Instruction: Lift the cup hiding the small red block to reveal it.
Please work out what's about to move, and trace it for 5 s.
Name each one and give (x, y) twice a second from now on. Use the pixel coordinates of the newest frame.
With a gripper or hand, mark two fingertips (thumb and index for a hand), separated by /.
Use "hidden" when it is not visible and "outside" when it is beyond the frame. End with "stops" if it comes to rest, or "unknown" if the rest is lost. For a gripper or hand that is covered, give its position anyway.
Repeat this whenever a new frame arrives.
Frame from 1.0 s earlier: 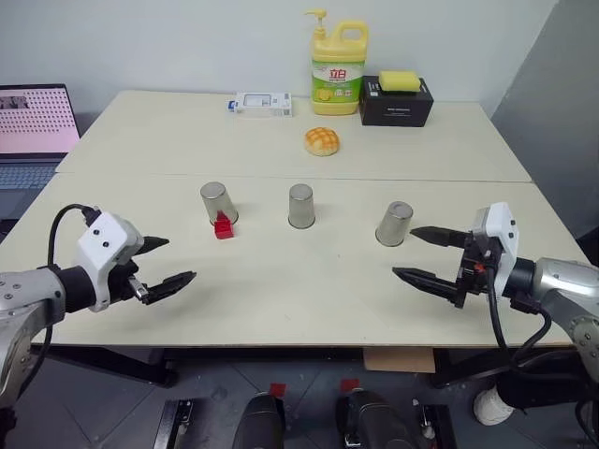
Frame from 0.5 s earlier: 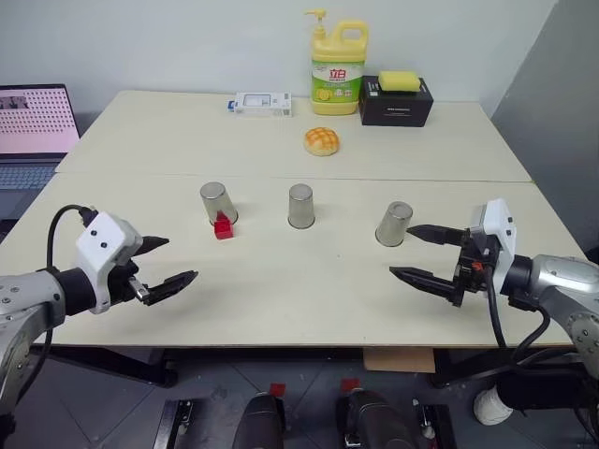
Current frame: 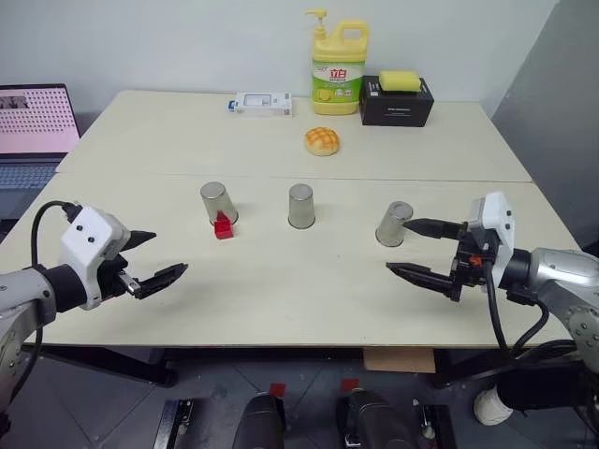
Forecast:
small red block: (224, 229) (224, 229) (224, 229) hidden hidden hidden hidden hidden hidden (297, 214) (294, 214)
steel cup: (219, 203) (219, 203) (219, 203) (234, 202) (269, 204) (297, 206) (299, 205) (299, 205) (302, 193) (317, 189) (335, 209)
steel cup: (300, 206) (300, 206) (300, 206) (276, 206) (234, 205) (201, 205) stops
left gripper: (157, 234)/(188, 266) (158, 233)/(189, 264) (158, 231)/(189, 262) (166, 231)/(196, 264) (177, 230)/(205, 264) (192, 228)/(218, 263) (196, 233)/(219, 268) (197, 247)/(219, 283) (200, 242)/(221, 278) (213, 240)/(232, 277) (219, 239)/(238, 276)
right gripper: (402, 224)/(386, 265) (402, 224)/(385, 265) (401, 225)/(385, 266) (395, 224)/(378, 265) (385, 222)/(369, 262) (361, 202)/(343, 241) (305, 184)/(289, 207) (296, 194)/(280, 216) (301, 182)/(288, 199) (318, 175)/(304, 191) (339, 179)/(321, 199)
hand on the left: outside outside (224, 210)/(194, 195) (254, 200)/(236, 174) (320, 190)/(299, 170) (424, 166)/(403, 164) outside outside outside outside outside
hand on the right: outside outside (511, 96)/(498, 113) (394, 89)/(376, 105) (316, 98)/(293, 114) (372, 24)/(358, 42) outside outside outside outside outside

